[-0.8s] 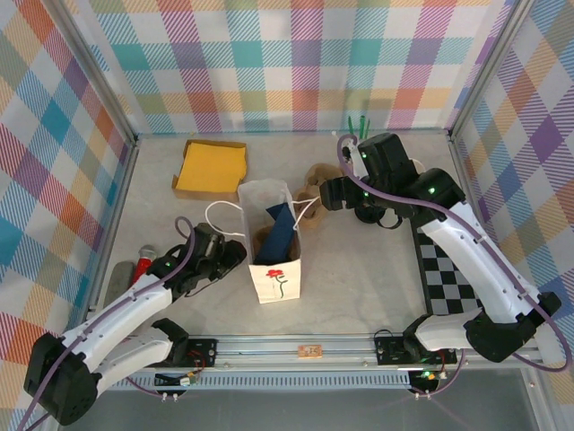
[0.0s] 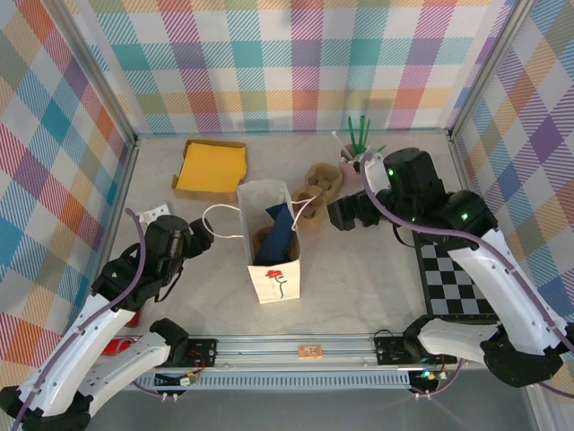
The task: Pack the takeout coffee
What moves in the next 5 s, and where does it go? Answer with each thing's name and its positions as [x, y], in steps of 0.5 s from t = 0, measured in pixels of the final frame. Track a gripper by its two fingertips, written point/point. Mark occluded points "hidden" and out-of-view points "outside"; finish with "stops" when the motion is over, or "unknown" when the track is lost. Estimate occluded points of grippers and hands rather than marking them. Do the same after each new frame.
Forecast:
robot's left gripper: [172, 238]/[202, 225] [147, 231]/[185, 219] [149, 229]/[187, 220] [153, 232]/[190, 223] [155, 244]/[191, 236] [148, 252]/[183, 240] [147, 253]/[183, 241] [141, 251]/[176, 237] [140, 249]/[173, 234] [140, 247]/[173, 231] [146, 242]/[179, 228]
robot's right gripper: [332, 206]/[365, 191] [362, 212]/[397, 204] [366, 217]/[401, 211] [367, 226]/[401, 220] [370, 238]/[403, 233] [376, 246]/[409, 243] [377, 238]/[411, 235] [388, 226]/[423, 227] [387, 227]/[420, 229] [386, 218]/[419, 221] [384, 216]/[416, 218]

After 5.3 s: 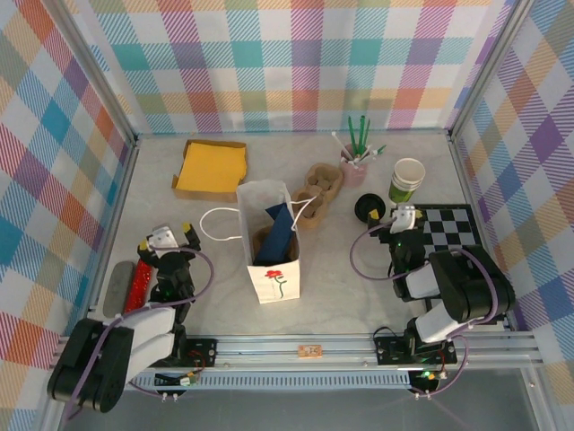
robot's left gripper: [149, 238]/[181, 225] [156, 233]/[188, 223] [170, 226]/[202, 220] [183, 218]/[215, 217] [184, 205]/[215, 204] [181, 213]/[211, 210] stops

